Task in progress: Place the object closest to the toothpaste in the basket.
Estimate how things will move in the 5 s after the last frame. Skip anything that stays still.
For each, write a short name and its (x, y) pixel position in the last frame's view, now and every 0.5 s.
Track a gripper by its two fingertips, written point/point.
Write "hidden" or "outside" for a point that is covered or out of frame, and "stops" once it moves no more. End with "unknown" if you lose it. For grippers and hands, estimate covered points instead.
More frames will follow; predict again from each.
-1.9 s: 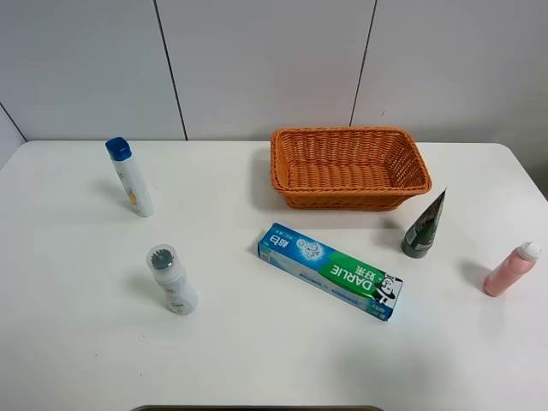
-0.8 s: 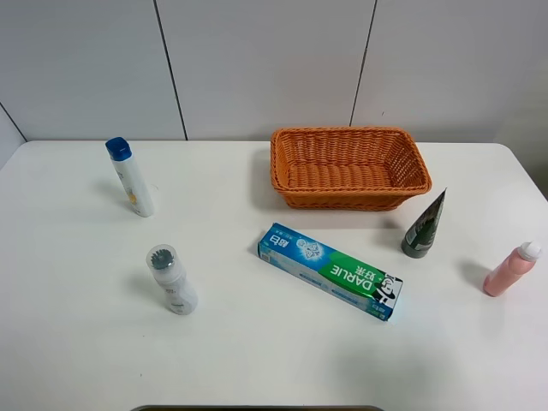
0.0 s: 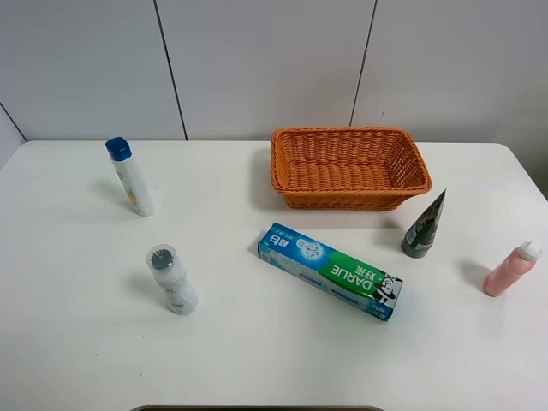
dark green cosmetic tube: (423, 229) (423, 229) (423, 229) (423, 229) (423, 229) (423, 229) (423, 229) (424, 229) (428, 229) (430, 229) (425, 217)
black robot gripper: outside (506, 152)/(546, 181) (451, 166)/(524, 195) (430, 184)/(496, 213) (417, 198)/(479, 224) (408, 213)/(467, 238) (402, 224)/(458, 246) (409, 228)/(450, 244) (419, 232)/(442, 241) (424, 234)/(438, 239) (418, 221)/(432, 226)

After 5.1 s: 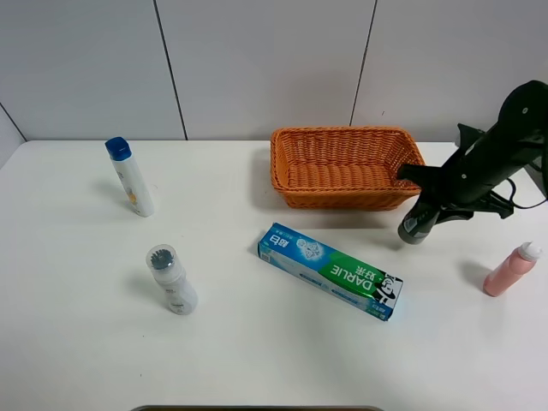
dark green cosmetic tube: (424, 215) (446, 159) (442, 107) (409, 96) (371, 128) (367, 157) (367, 158) (364, 158) (355, 158) (358, 158) (361, 158)
black robot gripper: (417, 218)/(432, 223) (440, 160)/(455, 166) (438, 108)/(453, 113) (402, 98)/(417, 103) (363, 133)/(377, 137) (358, 164)/(372, 167) (358, 164)/(373, 167) (354, 163)/(377, 165) (342, 160)/(390, 160) (343, 157)/(393, 157) (349, 145)/(401, 145)

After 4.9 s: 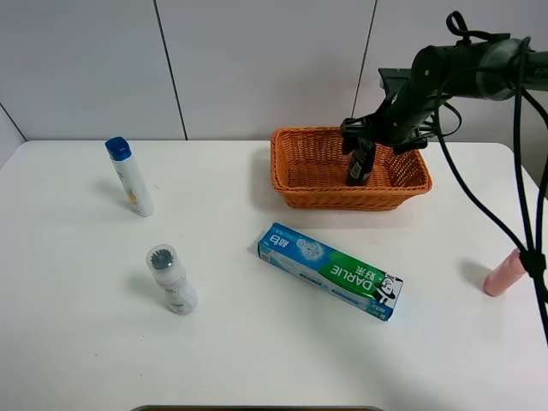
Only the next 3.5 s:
black robot gripper: (344, 154)/(395, 154) (374, 97)/(437, 97) (414, 35)/(497, 34) outside outside outside outside outside

